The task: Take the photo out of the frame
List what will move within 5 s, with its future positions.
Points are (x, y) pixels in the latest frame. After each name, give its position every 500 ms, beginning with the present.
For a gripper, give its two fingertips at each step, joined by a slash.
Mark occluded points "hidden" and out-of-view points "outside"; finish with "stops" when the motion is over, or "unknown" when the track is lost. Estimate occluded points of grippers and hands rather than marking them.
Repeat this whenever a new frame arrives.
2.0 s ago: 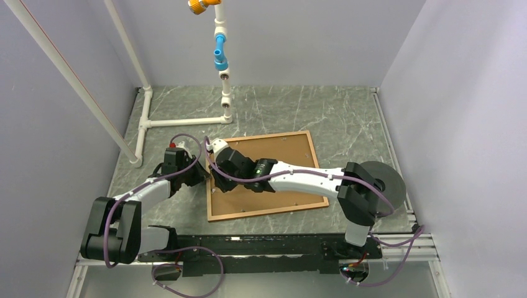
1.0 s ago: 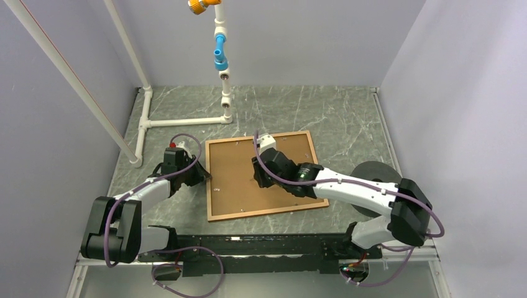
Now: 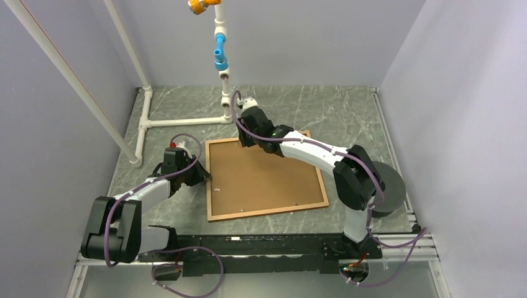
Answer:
robot's right gripper: (240, 138)/(245, 137) (236, 139)/(241, 137) (235, 139)/(240, 136) (236, 142)/(238, 138) (238, 144)/(239, 139) (243, 144)/(245, 139) (243, 144)/(245, 139) (244, 148)/(246, 144) (236, 144)/(238, 139) stops

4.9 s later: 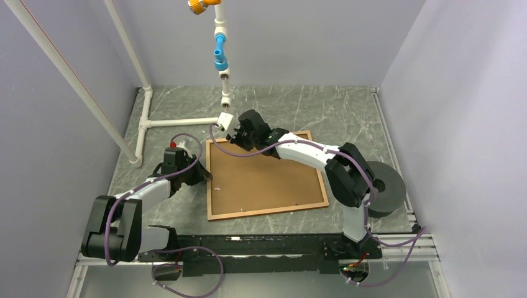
wooden picture frame: (263, 174) (263, 174) (263, 174) (263, 175) (263, 175) (263, 175) (263, 175) (263, 175) (264, 176) (276, 180) (269, 177)
red and blue screwdriver: hidden hidden hidden hidden (297, 158) (302, 160) (305, 167) (303, 170) (302, 172) stops
robot's left gripper: (208, 176)/(210, 175) (208, 176)/(210, 175) (208, 176)/(210, 175) (201, 180)/(210, 175) (231, 202)/(239, 198) (256, 224)/(270, 213) (254, 229)/(265, 214) (247, 228)/(260, 210) (238, 223)/(246, 209) (242, 213)/(243, 210) (231, 203)/(232, 201)
robot's right gripper: (238, 142)/(241, 138) (240, 143)/(242, 138) (245, 145)/(247, 140) (275, 140)/(280, 137) (294, 158)/(300, 155) (301, 161)/(306, 158) (307, 167)/(311, 165) (303, 172)/(308, 169) (302, 173)/(307, 170) stops

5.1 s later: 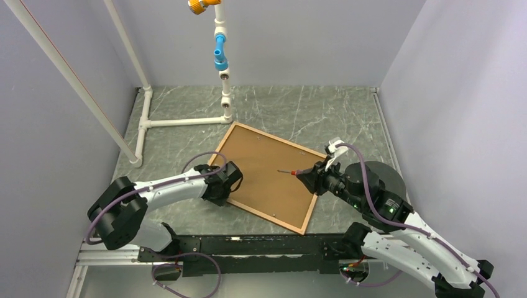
red and blue screwdriver: (299, 173) (272, 191) (259, 202) (261, 211) (262, 216) (260, 214) (261, 216) (259, 216) (257, 214) (257, 216) hidden
robot's left gripper: (224, 199)/(225, 197) (210, 192)/(212, 190) (208, 189)/(210, 188) stops
robot's right gripper: (298, 174)/(302, 171) (271, 192)/(274, 188) (256, 202)/(260, 198) (260, 212)/(264, 208) (258, 218)/(261, 213) (254, 212)/(258, 208) (258, 220)/(261, 215) (254, 215)/(258, 211) (249, 211)/(253, 207) (249, 209)/(253, 205) (247, 206)/(251, 201)

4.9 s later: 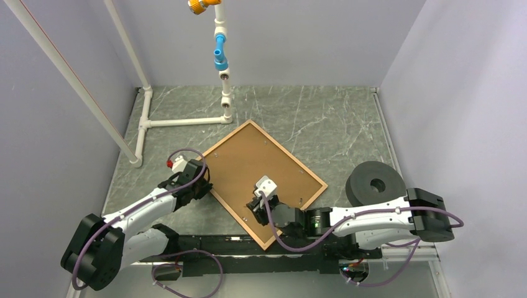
red and blue screwdriver: hidden hidden (255, 216) hidden hidden hidden (229, 183) (220, 177) (216, 173) (215, 172) hidden
robot's left gripper: (208, 188)/(210, 186) (208, 188)/(210, 186) (208, 188)/(210, 186) (208, 188)/(210, 186) (208, 188)/(210, 186) (205, 194)/(218, 183) (189, 190)/(200, 177) (192, 184)/(201, 174) (197, 177)/(200, 175) stops
robot's right gripper: (247, 203)/(251, 199) (252, 216)/(256, 211) (245, 215)/(249, 210) (243, 213)/(247, 208) (245, 210)/(249, 206) (243, 200)/(247, 196) (224, 180)/(228, 176) (210, 169)/(215, 165) (208, 168)/(212, 165) (206, 170)/(211, 166) (206, 175)/(210, 171)

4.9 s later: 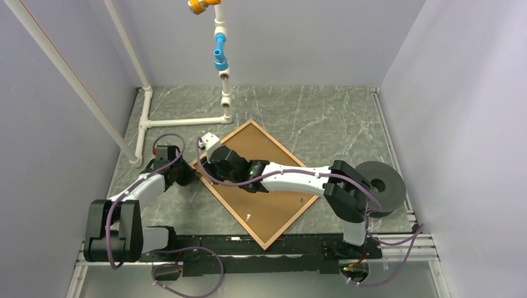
red and blue screwdriver: hidden hidden hidden hidden hidden hidden (303, 165) (316, 151) (329, 162) (335, 180) (335, 188)
robot's left gripper: (199, 175)/(199, 175) (199, 175)/(199, 175) (199, 175)/(199, 175) (198, 175)/(199, 175) (198, 175)/(199, 175) (197, 177)/(201, 173) (203, 174)/(213, 168) (207, 171)/(217, 170) stops
robot's right gripper: (206, 174)/(210, 170) (209, 178)/(213, 174) (209, 179)/(214, 175) (212, 180)/(216, 176) (221, 177)/(226, 173) (286, 158)/(292, 156) (300, 163)/(305, 162) (316, 143)/(321, 145) (327, 147)/(332, 148) (336, 177)/(342, 178) (333, 182)/(339, 182)

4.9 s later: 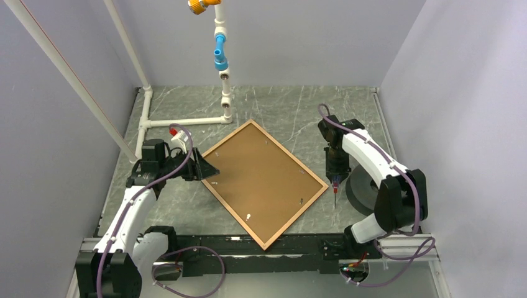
wooden picture frame: (259, 181) (259, 181) (259, 181) (259, 181) (259, 181) (259, 181) (259, 181) (259, 181) (250, 181) (246, 179) (243, 179)
robot's left gripper: (210, 171)/(219, 171) (210, 171)/(218, 171) (210, 171)/(218, 171) (210, 171)/(219, 171) (207, 172)/(217, 170) (204, 188)/(213, 181) (200, 193)/(209, 183) (203, 199)/(211, 187) (210, 206)/(219, 192) (215, 201)/(217, 196) (208, 199)/(210, 195)
robot's right gripper: (333, 182)/(339, 182) (334, 180)/(340, 180) (331, 183)/(338, 182) (329, 182)/(342, 181) (277, 169)/(295, 161) (244, 235)/(253, 223) (251, 239)/(258, 230) (251, 233)/(252, 232) (250, 233)/(250, 232) (246, 230)/(246, 229) (240, 232)/(246, 222)

